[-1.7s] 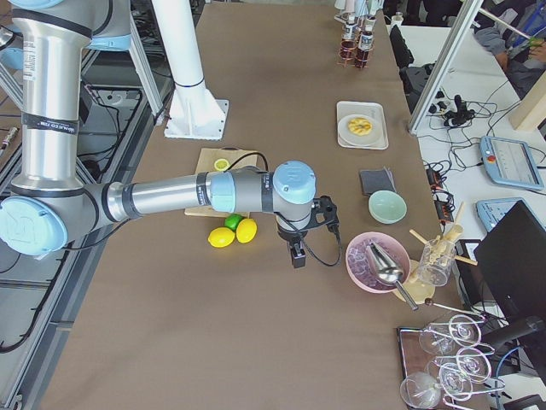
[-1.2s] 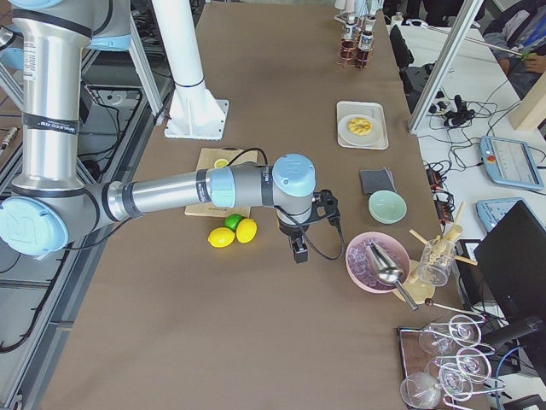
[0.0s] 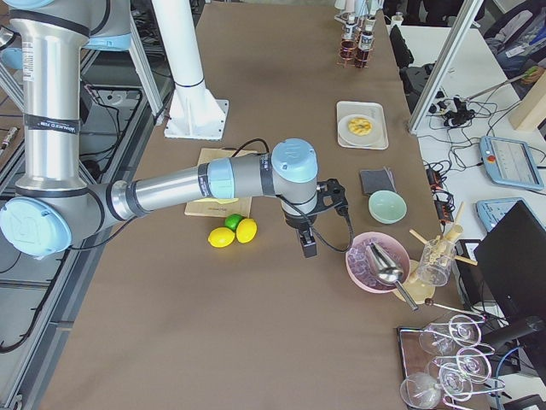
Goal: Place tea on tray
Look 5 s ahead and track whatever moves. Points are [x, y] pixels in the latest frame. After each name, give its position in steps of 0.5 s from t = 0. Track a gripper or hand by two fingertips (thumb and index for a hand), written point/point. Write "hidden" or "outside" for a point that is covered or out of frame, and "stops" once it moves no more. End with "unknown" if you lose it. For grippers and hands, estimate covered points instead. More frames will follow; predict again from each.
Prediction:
long reacher stick with green handle: [495, 87] [490, 87] [486, 86] stops
person's hand: [529, 71]/[522, 79] [524, 71]/[516, 80] [520, 72]/[511, 80] stops
robot's left gripper: outside outside outside outside outside outside [345, 10]/[342, 16] [350, 16]/[347, 23] [351, 18]/[349, 23] stops
robot's right gripper: [298, 224]/[308, 253] [294, 232]/[303, 262] [293, 233]/[302, 262] [293, 232]/[303, 261] [288, 234]/[298, 263] [279, 238]/[287, 267] [277, 240]/[285, 269] stops

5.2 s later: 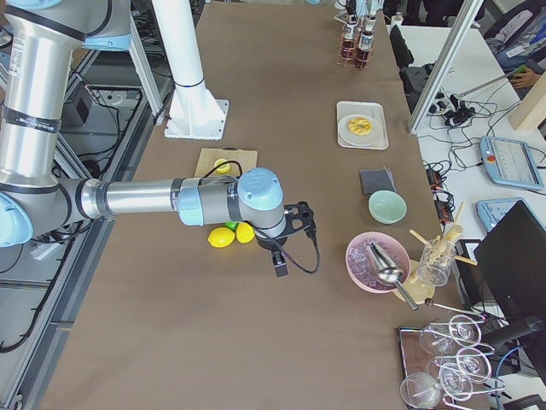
tea bottle with white cap: [349, 38] [353, 26] [346, 16] [339, 7] [315, 38] [294, 69] [284, 86] [281, 93] [277, 100] stops
robot's left gripper: [354, 20]/[353, 23] [361, 10]/[360, 13] outside outside [326, 12]/[326, 14] [301, 47]/[300, 51] [289, 70]/[288, 74] [286, 80]/[284, 84] [284, 82]/[283, 87] [285, 74]/[281, 86] [294, 58]/[289, 68]
robot's right gripper: [274, 242]/[282, 271] [273, 243]/[281, 272] [275, 242]/[283, 271] [275, 241]/[284, 269] [275, 240]/[284, 268] [275, 240]/[284, 268] [277, 243]/[286, 271] [277, 244]/[287, 272] [292, 231]/[301, 258] [323, 179]/[330, 205] [314, 116]/[316, 140]

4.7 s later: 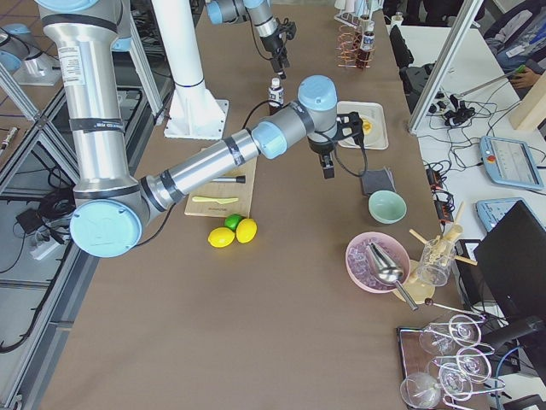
tea bottle with white cap: [276, 102] [276, 102] [276, 102] [276, 102] [277, 102] [282, 101] [314, 98] [345, 94] [363, 93] [366, 95] [369, 97]
robot's left gripper: [287, 69]/[284, 80] [298, 49]/[294, 59] [310, 35]/[304, 44] [318, 25]/[313, 33] [319, 25]/[313, 33] [319, 25]/[313, 33] [317, 25]/[312, 33] [314, 27]/[309, 35] [313, 27]/[308, 36] [313, 27]/[308, 35] [312, 18]/[308, 25]
robot's right gripper: [323, 151]/[329, 176] [306, 97]/[305, 120] [283, 65]/[279, 83] [272, 67]/[268, 80] [279, 77]/[276, 89] [280, 82]/[279, 87] [310, 64]/[310, 69] [350, 68]/[350, 73] [369, 78]/[369, 83] [370, 72]/[370, 83] [374, 67]/[376, 81]

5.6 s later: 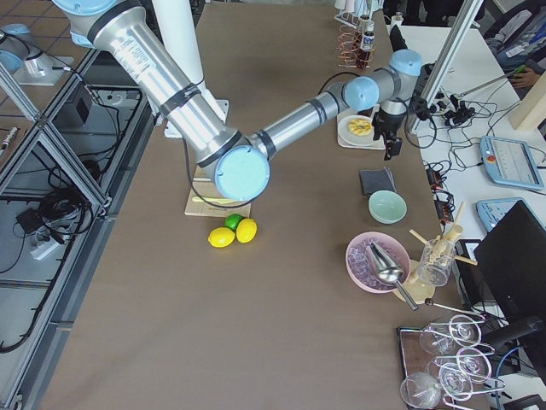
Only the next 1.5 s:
robot's right gripper: [376, 139]/[386, 157] [357, 213]/[372, 237] [321, 266]/[335, 296] [310, 276]/[322, 309]

